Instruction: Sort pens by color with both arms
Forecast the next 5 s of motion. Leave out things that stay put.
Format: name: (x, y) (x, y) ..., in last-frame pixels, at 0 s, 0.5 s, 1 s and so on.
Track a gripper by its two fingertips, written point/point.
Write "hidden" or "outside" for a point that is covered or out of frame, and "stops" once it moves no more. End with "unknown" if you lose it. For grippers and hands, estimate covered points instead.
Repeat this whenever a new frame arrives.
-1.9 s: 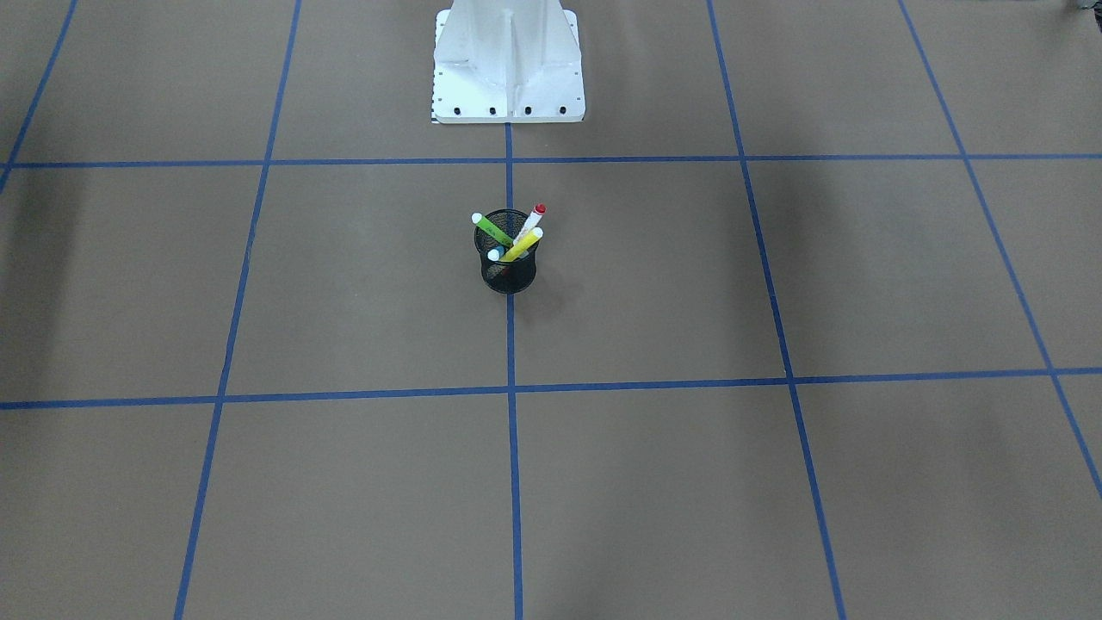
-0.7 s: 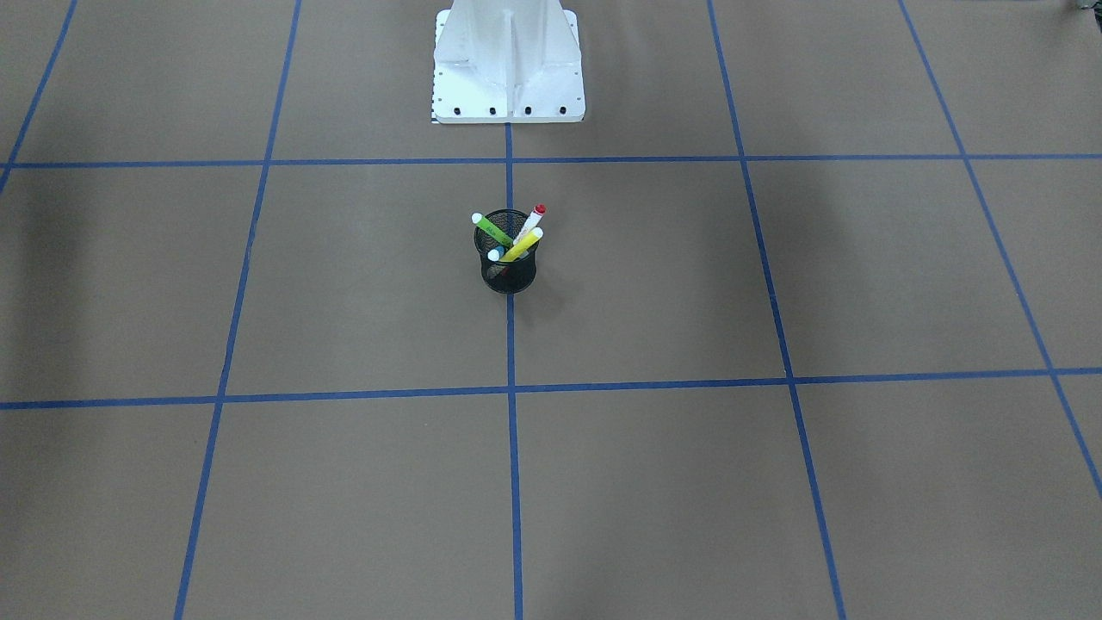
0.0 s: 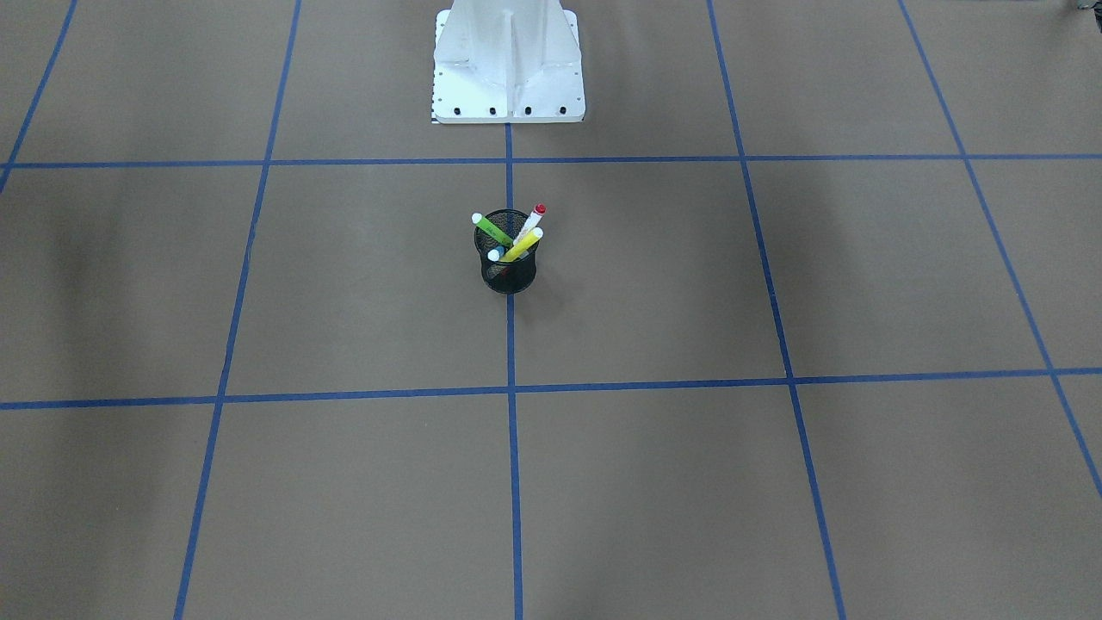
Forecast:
robot's left gripper: outside outside/(1071, 267) outside/(1040, 273) outside/(1032, 274) stops
robot's right gripper: outside (128, 270)/(60, 292) (305, 265)/(238, 277) (422, 252)/(351, 258) (489, 249)/(425, 251) (514, 252)/(464, 253) (509, 253)/(472, 255) (505, 256)/(476, 258) (504, 257)/(480, 259) (502, 258)/(481, 260) (502, 254)/(489, 255)

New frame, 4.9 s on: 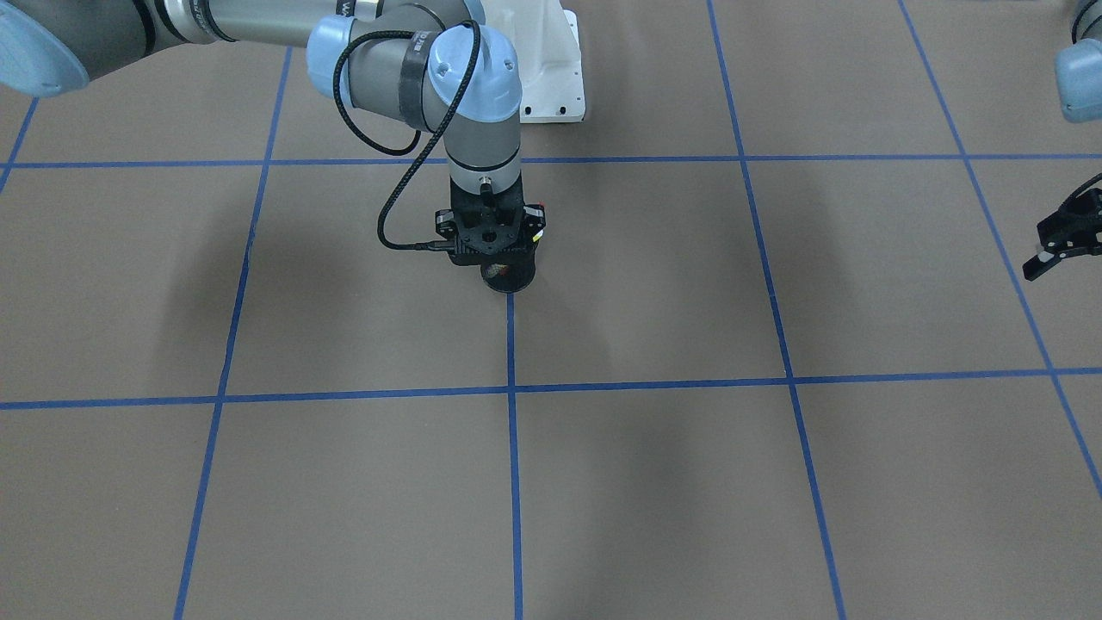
blue pen: hidden (494, 246) (465, 308) (433, 377) (401, 445) (393, 457) stops
robot's left gripper: outside/(1030, 276) outside/(1030, 276) outside/(1029, 275) outside/(1029, 274) outside/(1028, 273) outside/(1027, 273) (1095, 304)/(1019, 273) (1091, 305)/(1015, 273) (1049, 302)/(975, 274) (877, 279)/(809, 259) (676, 233)/(611, 223)
robot's right gripper: (502, 256)/(485, 258) (502, 244)/(489, 245) (471, 249)/(455, 251) (431, 315)/(413, 315) (413, 427)/(396, 425) (365, 491)/(349, 487) (381, 476)/(350, 470) (414, 468)/(348, 457) (427, 458)/(357, 452) (379, 400)/(307, 392) (314, 328)/(238, 326)

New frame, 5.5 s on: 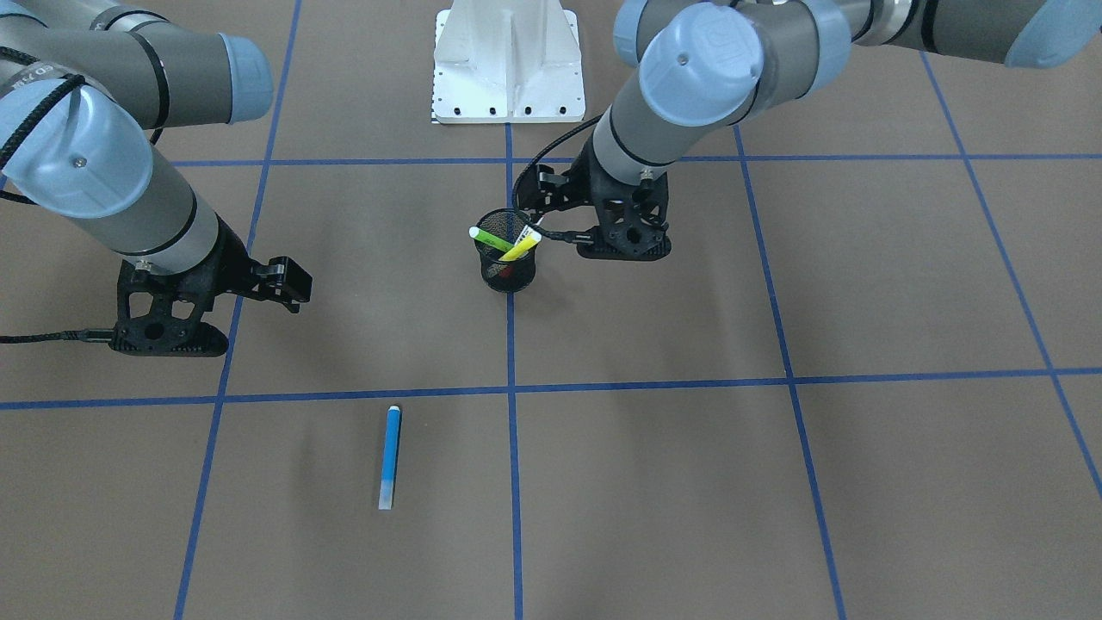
red and white marker: (520, 241) hidden hidden hidden (520, 241) (522, 246) (525, 251) (524, 221) (522, 186) (525, 218) (530, 279)
green pen: (498, 245) (498, 245) (498, 245) (498, 245) (498, 245) (504, 246) (511, 248) (513, 252) stops
robot's left gripper: (583, 230)/(515, 226) (552, 243)/(497, 239) (546, 233)/(499, 230) (550, 219)/(510, 216) (552, 216)/(514, 212) (554, 218)/(522, 214) (542, 213)/(529, 212) (536, 199)/(524, 197) (538, 141)/(525, 139) (546, 119)/(532, 116) (548, 200)/(532, 197)
robot's right gripper: (293, 303)/(214, 302) (291, 302)/(212, 302) (291, 303)/(213, 303) (293, 303)/(215, 303) (294, 302)/(217, 302) (296, 301)/(218, 301) (297, 301)/(219, 301) (298, 301)/(220, 301) (298, 301)/(220, 301) (298, 301)/(220, 301) (271, 308)/(191, 312)

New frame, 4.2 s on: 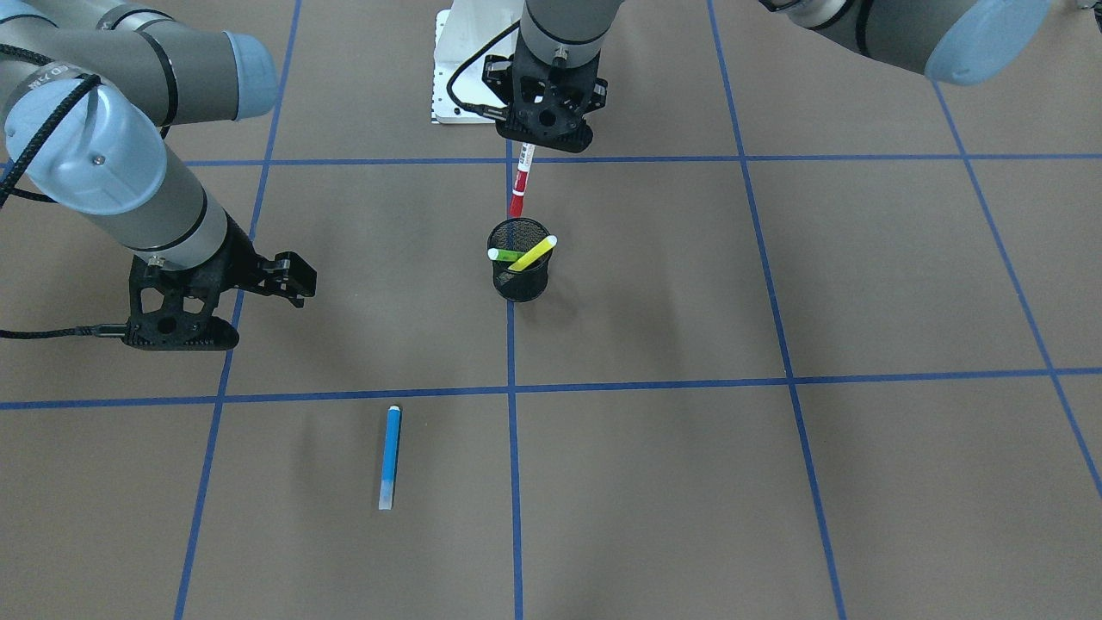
red and white marker: (522, 176) (526, 237) (531, 298) (508, 366) (478, 435) (451, 482) (432, 473) stops
robot's left gripper: (542, 123)/(529, 119) (546, 139)/(531, 136) (547, 234)/(531, 232) (537, 352)/(522, 352) (493, 425)/(478, 424) (457, 433)/(443, 433) (440, 429)/(427, 428) (454, 426)/(412, 424) (462, 405)/(392, 398) (534, 320)/(459, 309) (673, 258)/(596, 237)
robot's right gripper: (299, 300)/(221, 301) (295, 302)/(217, 304) (257, 310)/(177, 315) (236, 310)/(154, 317) (234, 311)/(152, 318) (233, 312)/(152, 319) (233, 311)/(152, 319) (234, 311)/(153, 319) (239, 310)/(157, 318) (268, 307)/(189, 312) (372, 282)/(303, 284)

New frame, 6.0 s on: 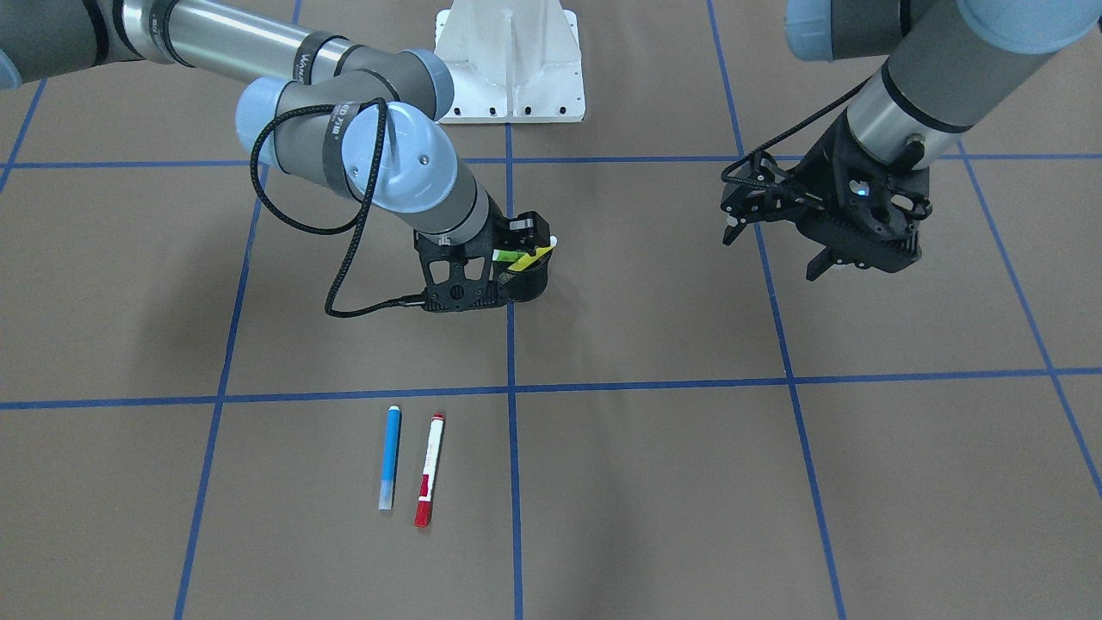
green pen: (515, 258) (515, 258) (515, 258) (513, 257) (504, 256) (491, 255) (478, 253) (479, 313) (482, 379) (483, 442) (481, 473)
robot's right gripper: (529, 248)/(464, 256) (524, 257)/(467, 268) (513, 256)/(477, 263) (501, 254)/(489, 257) (506, 245)/(494, 248) (494, 215)/(480, 218) (464, 226)/(448, 228) (436, 294)/(419, 292) (475, 375)/(459, 371) (489, 409)/(475, 403) (491, 440)/(477, 435)

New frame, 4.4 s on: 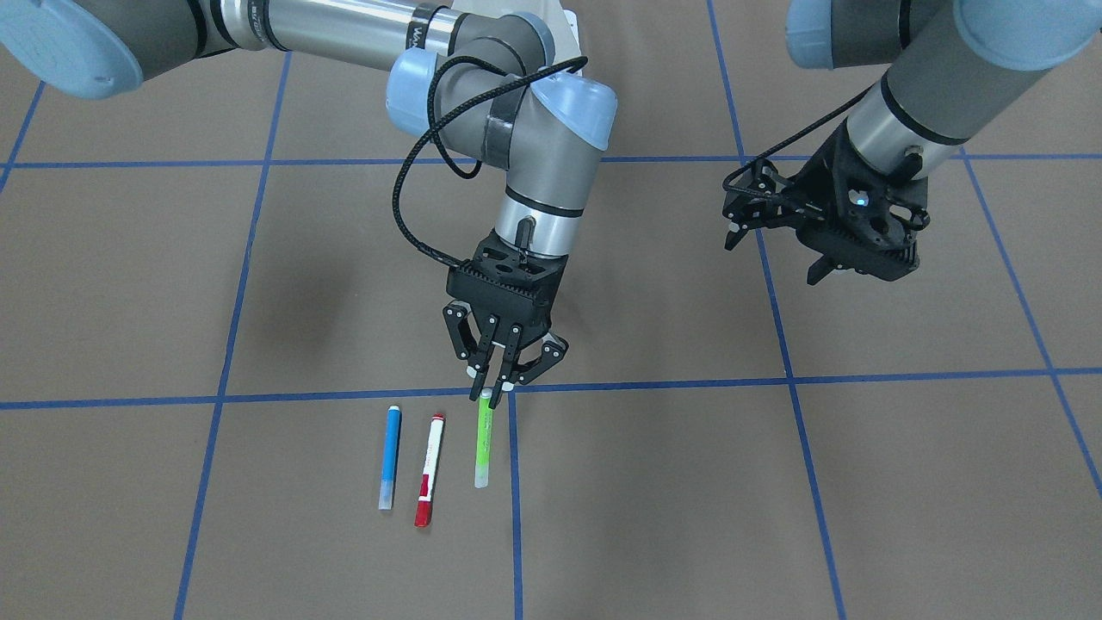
green pen: (484, 437) (481, 470) (493, 460) stops
robot's left gripper: (807, 278)/(732, 245) (816, 282)/(743, 247) (817, 281)/(745, 246) (816, 280)/(744, 245) (798, 271)/(725, 241) (709, 247)/(638, 221) (626, 251)/(558, 227) (590, 244)/(540, 227) (575, 240)/(534, 226) (569, 238)/(533, 225) (563, 240)/(535, 230)
robot's right gripper: (491, 405)/(476, 399) (490, 438)/(476, 432) (502, 445)/(475, 434) (522, 456)/(464, 432) (506, 448)/(434, 425) (412, 378)/(334, 369) (331, 291)/(249, 292) (309, 273)/(226, 276) (306, 261)/(224, 266) stops

